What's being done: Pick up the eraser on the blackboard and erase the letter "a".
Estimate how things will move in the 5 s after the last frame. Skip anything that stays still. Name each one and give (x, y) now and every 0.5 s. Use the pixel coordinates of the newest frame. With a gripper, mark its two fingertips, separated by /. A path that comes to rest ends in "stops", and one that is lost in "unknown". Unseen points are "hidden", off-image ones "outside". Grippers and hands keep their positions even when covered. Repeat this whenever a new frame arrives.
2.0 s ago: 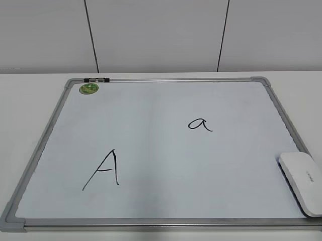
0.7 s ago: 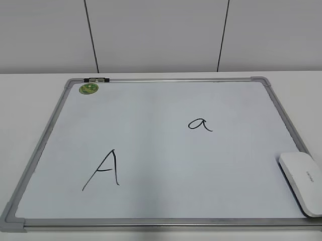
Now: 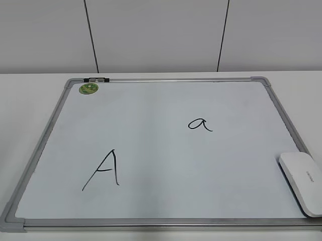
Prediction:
robot's left gripper: outside outside/(4, 88) (21, 103)/(49, 102) (41, 114)/(61, 113) (50, 120)/(64, 118) (52, 124)/(64, 122) (53, 126)/(65, 125) (57, 128)/(64, 127) (60, 128)/(62, 127) stops

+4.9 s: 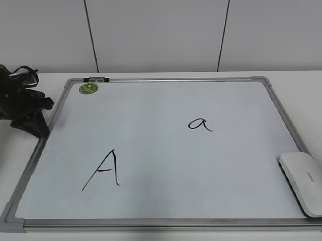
white eraser: (304, 184) (304, 184) (304, 184) (304, 184) (304, 182) (304, 180) (296, 163) (262, 127) (233, 112) (217, 118) (211, 120)
robot's right gripper: outside outside (309, 179)/outside (296, 184)/outside (295, 185)/(321, 183) (294, 185)/(321, 183) (294, 171)/(321, 169) (243, 119)/(265, 113) (219, 112)/(238, 107) (205, 117)/(222, 110) (198, 120)/(215, 113)

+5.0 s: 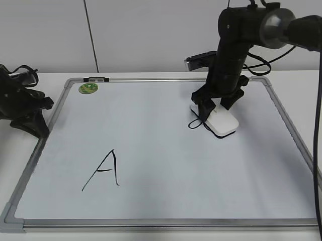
white eraser: (214, 119) (183, 130) (185, 127) (209, 116) (228, 97) (257, 89) (297, 107) (287, 125) (280, 130) stops
robot's right gripper: (200, 120)/(217, 112) (162, 134)/(178, 124) (177, 128)/(193, 118) (209, 117)/(226, 109) (211, 87)/(230, 80) (240, 82)/(263, 76) (285, 107)/(312, 104) (272, 122)/(297, 121) (265, 129)/(289, 128) (269, 127)/(292, 127) (269, 127)/(297, 126)

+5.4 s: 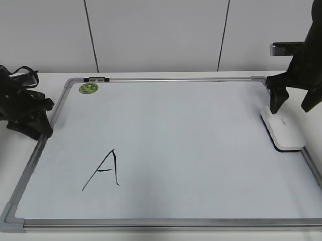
robot's left gripper: (58, 129)/(67, 127) (56, 93)/(73, 90) (36, 35)/(57, 32) outside outside outside outside outside stops
robot's right gripper: (274, 113)/(302, 111) (273, 91)/(299, 91) (308, 22)/outside outside outside stops

